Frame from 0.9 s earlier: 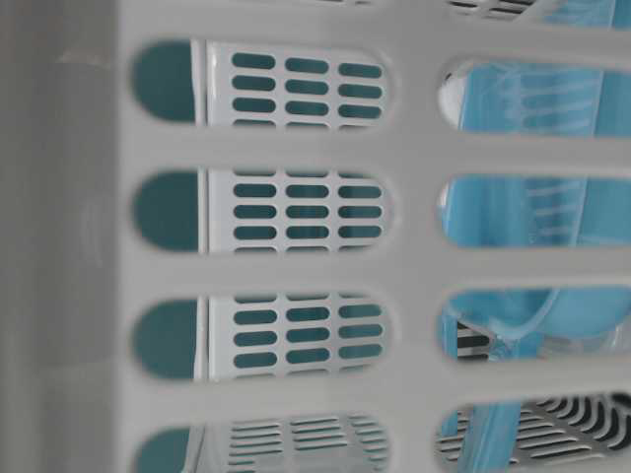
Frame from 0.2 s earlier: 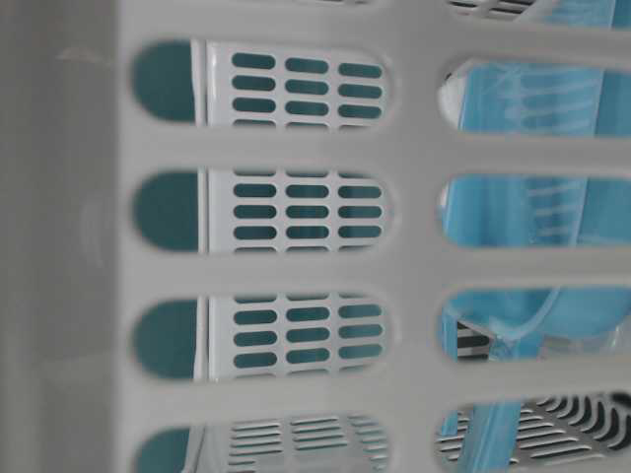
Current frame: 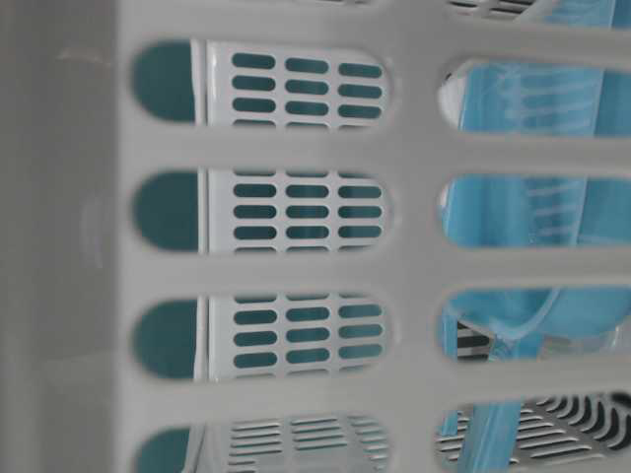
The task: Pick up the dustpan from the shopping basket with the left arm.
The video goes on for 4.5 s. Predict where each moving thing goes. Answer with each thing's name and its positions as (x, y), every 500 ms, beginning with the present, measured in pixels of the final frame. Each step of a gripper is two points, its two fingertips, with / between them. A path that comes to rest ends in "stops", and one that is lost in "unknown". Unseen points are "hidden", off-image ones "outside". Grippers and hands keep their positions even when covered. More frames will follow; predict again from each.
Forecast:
blue plastic dustpan: (554, 195) (554, 195) (554, 195) (554, 195) (466, 192) (188, 182) (79, 178) (76, 177) (85, 177) (92, 177)
black robot gripper: outside (190, 343)/(189, 371) (338, 355)/(368, 425) (443, 367)/(499, 432) (437, 367)/(479, 417) (182, 352)/(180, 383) (70, 348)/(68, 378) (64, 347)/(62, 377) (71, 347)/(69, 377) (76, 347)/(74, 377)

